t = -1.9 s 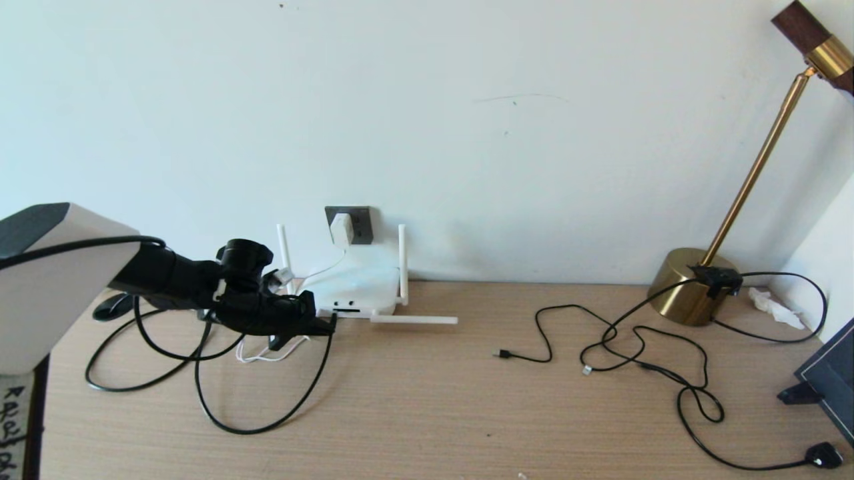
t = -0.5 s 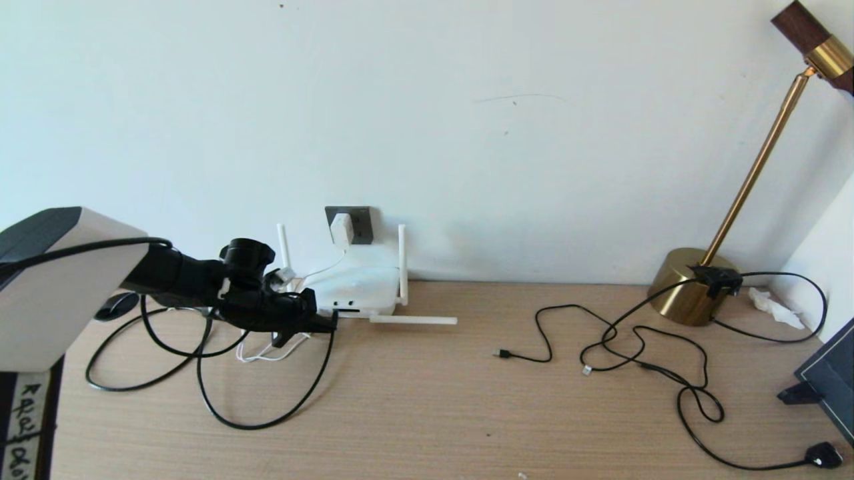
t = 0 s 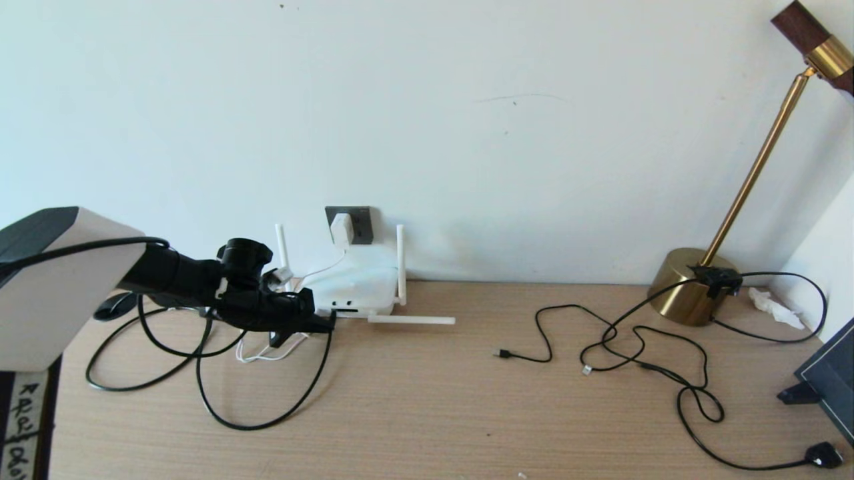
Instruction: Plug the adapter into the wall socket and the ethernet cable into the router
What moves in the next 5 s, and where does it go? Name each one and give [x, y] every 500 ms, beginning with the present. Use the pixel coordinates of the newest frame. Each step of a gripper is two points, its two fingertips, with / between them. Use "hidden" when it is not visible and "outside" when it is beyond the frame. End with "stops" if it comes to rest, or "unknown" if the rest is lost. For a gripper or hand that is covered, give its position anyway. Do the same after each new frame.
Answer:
black ethernet cable: [201, 363] [201, 363] [200, 362] [200, 360] [200, 360] [200, 360] [201, 360] [201, 360] [200, 360] [195, 375] [183, 395]
black robot gripper: [331, 329]/[332, 323] [328, 328]/[330, 321] [326, 327]/[327, 320] [323, 323]/[326, 317] [323, 324]/[326, 317] [325, 326]/[327, 320] [327, 328]/[329, 322] [328, 329]/[330, 323] [327, 329]/[328, 323] [318, 348]/[320, 341] [302, 389]/[305, 382]

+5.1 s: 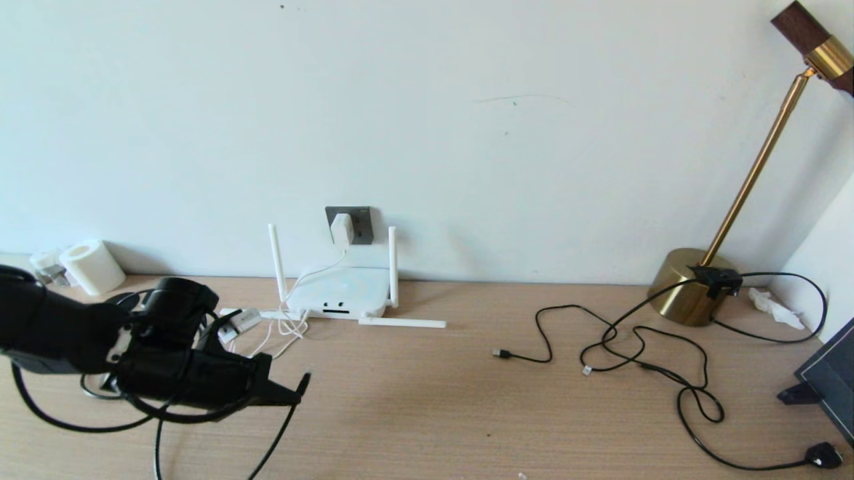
black robot gripper: [298, 401]/[300, 395] [294, 441]/[297, 433] [305, 435]/[308, 426] [310, 427]/[312, 418] [298, 415]/[295, 406] [315, 428]/[296, 413] [321, 436]/[298, 422] [326, 438]/[302, 423] [325, 438]/[302, 423] [327, 434]/[305, 420] [329, 431]/[308, 418]

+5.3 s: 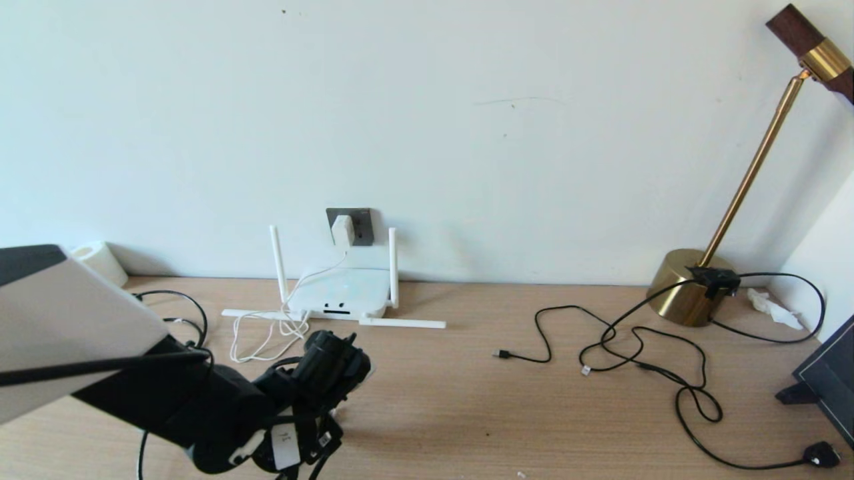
black ethernet cable: [184, 409] [184, 409] [184, 409] [184, 409] [182, 407] [181, 404] [182, 402] [183, 401] [183, 401] [183, 398] [188, 391]
black robot gripper: [330, 429]/[310, 416] [328, 428]/[312, 417] [326, 426]/[315, 418] [324, 425]/[317, 420] [323, 423]/[317, 417] [323, 420]/[316, 415] [322, 418]/[315, 412] [320, 415]/[314, 409] [316, 412]/[312, 405] [318, 392]/[313, 387] [330, 368]/[323, 365]

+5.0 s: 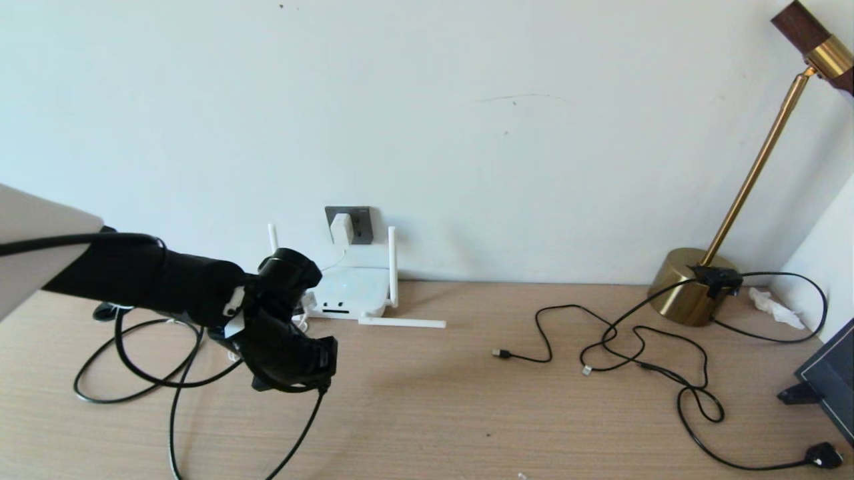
black ethernet cable: [188, 391] [188, 388] [186, 381] [183, 372] [184, 367] [186, 363] stops
black robot gripper: [330, 368]/[323, 365] [328, 362]/[321, 359] [324, 345]/[318, 342] [315, 330]/[308, 328] [317, 324]/[311, 321] [320, 319]/[313, 317] [324, 317]/[317, 315] stops

